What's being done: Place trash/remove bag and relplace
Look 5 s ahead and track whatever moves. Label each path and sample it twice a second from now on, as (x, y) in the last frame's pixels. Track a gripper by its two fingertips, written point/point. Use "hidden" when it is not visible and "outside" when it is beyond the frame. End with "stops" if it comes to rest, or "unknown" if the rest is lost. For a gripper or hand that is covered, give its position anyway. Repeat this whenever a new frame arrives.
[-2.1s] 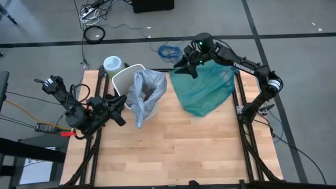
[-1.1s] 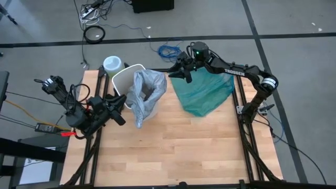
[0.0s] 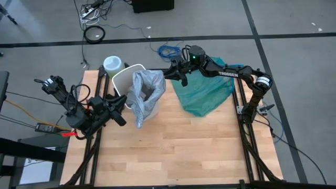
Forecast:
robot's left gripper: (126, 95)/(127, 97) (125, 94)/(126, 95) (123, 75)/(124, 76) (125, 78)/(126, 79) (126, 78)/(126, 79) (125, 78)/(126, 79) (125, 79)/(126, 79) (128, 78)/(129, 79) (141, 79)/(141, 79) (143, 81)/(143, 81) (143, 81)/(144, 82)
robot's right gripper: (163, 78)/(162, 75) (161, 68)/(161, 68) (165, 75)/(165, 74) (168, 77)/(166, 72) (166, 75)/(165, 70) (161, 76)/(160, 72) (159, 79)/(158, 76) (158, 64)/(158, 64) (165, 69)/(165, 67) (162, 74)/(161, 68) (158, 77)/(157, 72)

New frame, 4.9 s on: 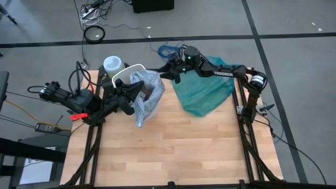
robot's left gripper: (143, 81)/(144, 82) (144, 82)/(144, 83) (144, 83)/(145, 83) (145, 79)/(145, 80) (156, 77)/(156, 78) (162, 84)/(162, 84) (158, 76)/(158, 76) (156, 77)/(156, 77) (150, 74)/(150, 74) (149, 77)/(149, 77) (149, 80)/(149, 80)
robot's right gripper: (158, 76)/(157, 71) (160, 82)/(157, 77) (157, 86)/(156, 83) (156, 68)/(156, 68) (158, 67)/(158, 67) (157, 66)/(157, 66) (156, 73)/(156, 73) (157, 73)/(157, 73) (160, 81)/(160, 81) (171, 73)/(171, 73) (167, 78)/(169, 73)

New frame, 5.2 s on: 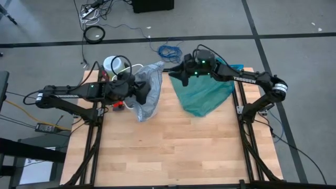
grey drawstring trash bag: (144, 91) (144, 91) (144, 91) (144, 92) (142, 97) (138, 102) (138, 100) (138, 96) stops
white plastic bin: (135, 92) (135, 92) (135, 92) (135, 93) (134, 95) (133, 99) stops
robot's left gripper: (146, 82)/(146, 82) (144, 83)/(144, 83) (144, 86)/(144, 86) (143, 89)/(144, 89) (144, 90)/(144, 90) (143, 92)/(143, 92) (143, 95)/(143, 95) stops
robot's right gripper: (168, 74)/(170, 70) (175, 71)/(175, 68) (169, 72)/(168, 69) (155, 73)/(155, 71) (150, 86)/(148, 84) (148, 93)/(147, 92) (155, 75)/(155, 75) (158, 65)/(158, 65) (161, 59)/(161, 59) (168, 67)/(168, 67) (174, 62)/(173, 61)

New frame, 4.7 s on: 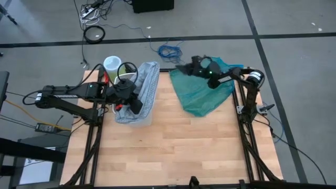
robot's right gripper: (175, 66)/(175, 66) (167, 65)/(166, 65) (163, 67)/(163, 67) (160, 66)/(160, 65) (160, 68)/(160, 67) (159, 68)/(159, 67) (157, 65)/(157, 64) (155, 67)/(155, 67) (157, 64)/(157, 64) (163, 70)/(163, 70) (163, 73)/(163, 73)

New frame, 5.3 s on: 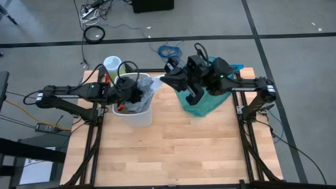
grey drawstring trash bag: (137, 95) (137, 93) (138, 89) (140, 85) (144, 81) (147, 80) (136, 79) (131, 83) (140, 81) (146, 78) (144, 85)
robot's left gripper: (143, 92)/(143, 92) (135, 78)/(135, 78) (116, 68)/(116, 68) (122, 76)/(122, 76) (122, 81)/(122, 81) (126, 84)/(126, 83) (113, 61)/(113, 61) (88, 45)/(88, 45) (81, 50)/(81, 50) (116, 71)/(116, 71) (119, 71)/(119, 71)
robot's right gripper: (161, 78)/(161, 78) (153, 72)/(153, 72) (171, 55)/(171, 55) (178, 37)/(178, 37) (188, 28)/(188, 28) (187, 28)/(187, 28) (167, 51)/(167, 51) (147, 62)/(147, 62) (158, 52)/(158, 52) (193, 27)/(193, 27) (206, 48)/(206, 48)

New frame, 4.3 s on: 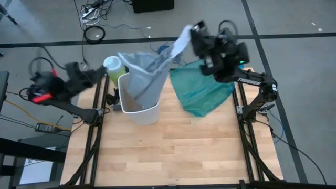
grey drawstring trash bag: (147, 75) (145, 82) (143, 90) (141, 98) (143, 103) (144, 103) (164, 90) (227, 111) (232, 119) (199, 117) (193, 120)
robot's left gripper: (107, 67)/(107, 67) (116, 68)/(116, 68) (119, 69)/(119, 69) (116, 80)/(116, 80) (108, 84)/(108, 84) (117, 89)/(117, 89) (115, 79)/(115, 79) (121, 76)/(121, 76) (151, 90)/(151, 90) (158, 89)/(158, 89) (169, 112)/(169, 113)
robot's right gripper: (188, 30)/(188, 30) (197, 34)/(197, 34) (191, 87)/(191, 87) (170, 120)/(170, 120) (173, 128)/(173, 128) (186, 125)/(186, 125) (246, 62)/(246, 62) (321, 39)/(321, 39) (252, 33)/(252, 33) (233, 85)/(233, 85) (230, 88)/(230, 88)

